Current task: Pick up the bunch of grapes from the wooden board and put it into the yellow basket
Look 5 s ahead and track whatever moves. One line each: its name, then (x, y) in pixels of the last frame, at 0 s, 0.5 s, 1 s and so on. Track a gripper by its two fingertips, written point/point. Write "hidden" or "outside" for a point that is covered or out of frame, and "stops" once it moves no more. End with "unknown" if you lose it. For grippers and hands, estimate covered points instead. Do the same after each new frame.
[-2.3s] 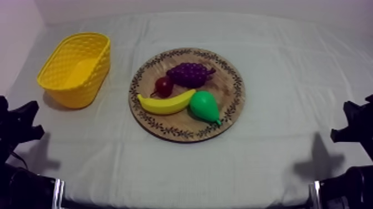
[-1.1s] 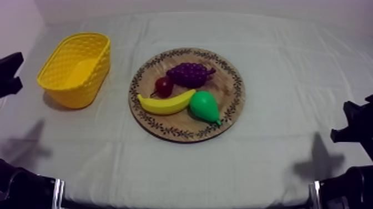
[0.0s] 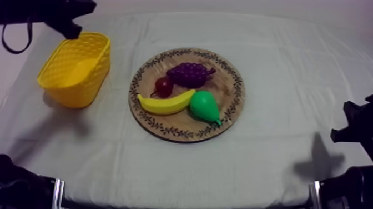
robot's left gripper: (91, 10)/(91, 10) (128, 9)/(128, 9) (162, 15)/(162, 15) (166, 27)/(166, 27) (168, 31)/(170, 34) (158, 28)/(175, 65) (159, 34)/(176, 72) (164, 48)/(180, 84) (172, 57)/(187, 89) (177, 62)/(192, 91) (180, 64)/(195, 91)

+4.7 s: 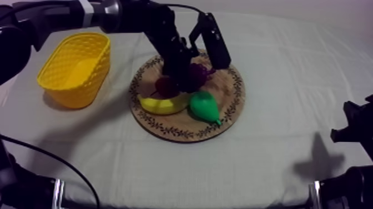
purple toy grape bunch: (190, 75) (190, 75) (190, 75) (189, 73) (188, 69) (191, 60) (180, 51) (139, 18) (92, 12) (67, 13) (68, 30)
robot's left gripper: (179, 63)/(193, 92) (180, 63)/(195, 90) (178, 63)/(193, 87) (181, 66)/(192, 84) (178, 63)/(190, 82) (179, 53)/(194, 75) (164, 45)/(185, 69) (123, 18)/(148, 31) (79, 17)/(104, 19) (52, 16)/(76, 11) (56, 34)/(79, 31)

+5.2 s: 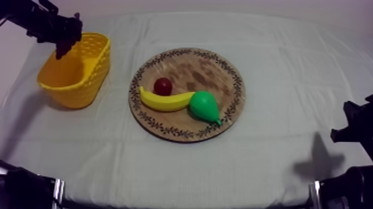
purple toy grape bunch: (69, 37) (72, 60) (75, 65) (79, 70) (82, 74) stops
robot's left gripper: (60, 42)/(82, 40) (63, 64)/(86, 63) (62, 66)/(87, 65) (57, 62)/(85, 61) (52, 75)/(65, 75) (52, 92)/(53, 92) (44, 102)/(44, 102) (36, 108)/(36, 108) (30, 104)/(30, 104) (25, 104)/(25, 104) (28, 103)/(28, 103)

